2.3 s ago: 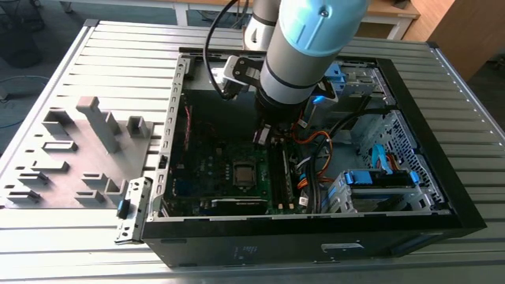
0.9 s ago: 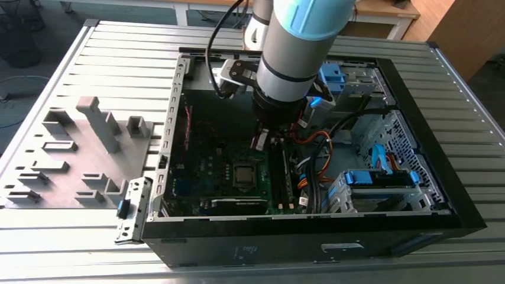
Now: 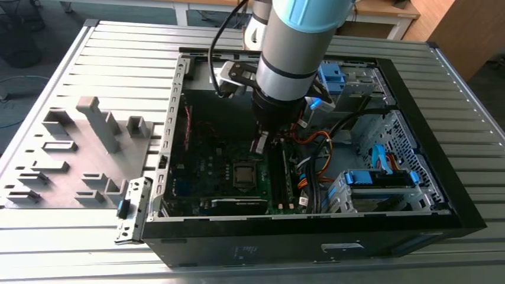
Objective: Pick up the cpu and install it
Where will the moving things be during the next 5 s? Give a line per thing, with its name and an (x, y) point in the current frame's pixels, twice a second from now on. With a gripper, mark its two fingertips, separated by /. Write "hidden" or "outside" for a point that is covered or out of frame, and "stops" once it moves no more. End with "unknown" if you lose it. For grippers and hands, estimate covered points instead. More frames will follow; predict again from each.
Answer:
gripper: (259, 151)/(259, 151) (259, 153)/(259, 154) (259, 154)/(259, 154) (259, 155)/(259, 155) (259, 157)/(259, 157) (259, 159)/(259, 160) (258, 162)/(258, 162) (258, 163)/(258, 164) (258, 164)/(258, 164) (258, 166)/(258, 167) (257, 168)/(257, 169)

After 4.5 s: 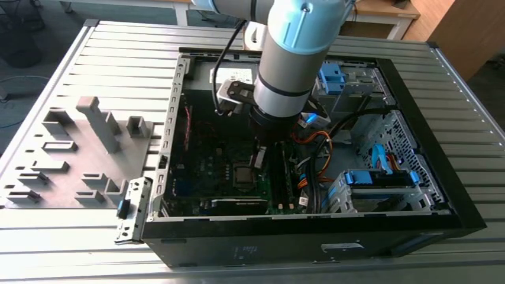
gripper: (258, 166)/(258, 167) (257, 168)/(257, 169) (257, 169)/(257, 170) (257, 171)/(257, 171) (257, 173)/(257, 173) (257, 176)/(257, 176) stops

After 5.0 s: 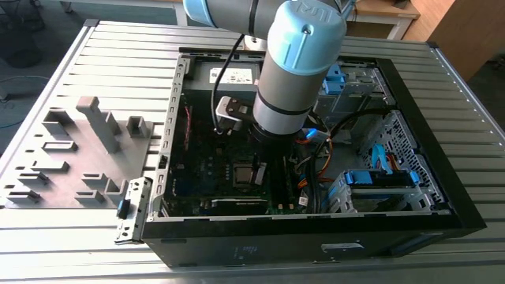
gripper: (258, 179)/(257, 180) (258, 179)/(258, 179) (258, 181)/(258, 182) (258, 183)/(258, 183) (259, 184)/(259, 184) (260, 184)/(260, 184) (261, 184)/(261, 185) (262, 184)/(262, 185) (262, 187)/(262, 187) stops

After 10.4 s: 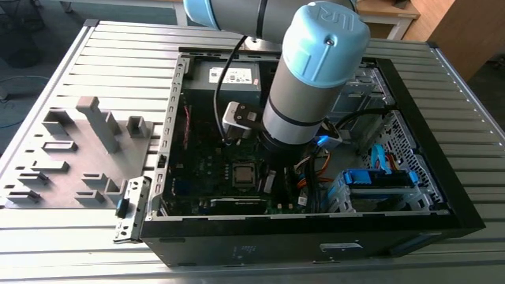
gripper: (264, 183)/(264, 184) (264, 183)/(264, 183) (264, 181)/(264, 182) (262, 179)/(262, 179) (261, 177)/(261, 178) (261, 175)/(261, 175) (261, 173)/(261, 173) (262, 171)/(261, 171) (262, 168)/(262, 168) (262, 165)/(262, 166) (263, 162)/(262, 162)

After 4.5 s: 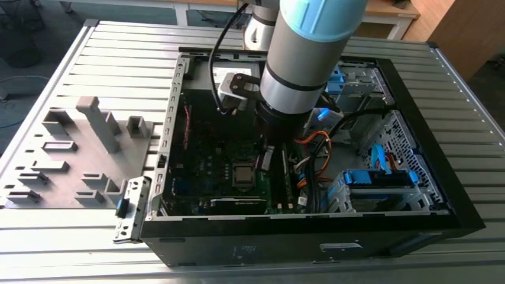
gripper: (262, 165)/(262, 166) (263, 162)/(262, 162) (263, 158)/(263, 159) (263, 156)/(263, 156) (263, 156)/(263, 156) (262, 155)/(262, 155) (261, 154)/(261, 154) (260, 156)/(260, 156) stops

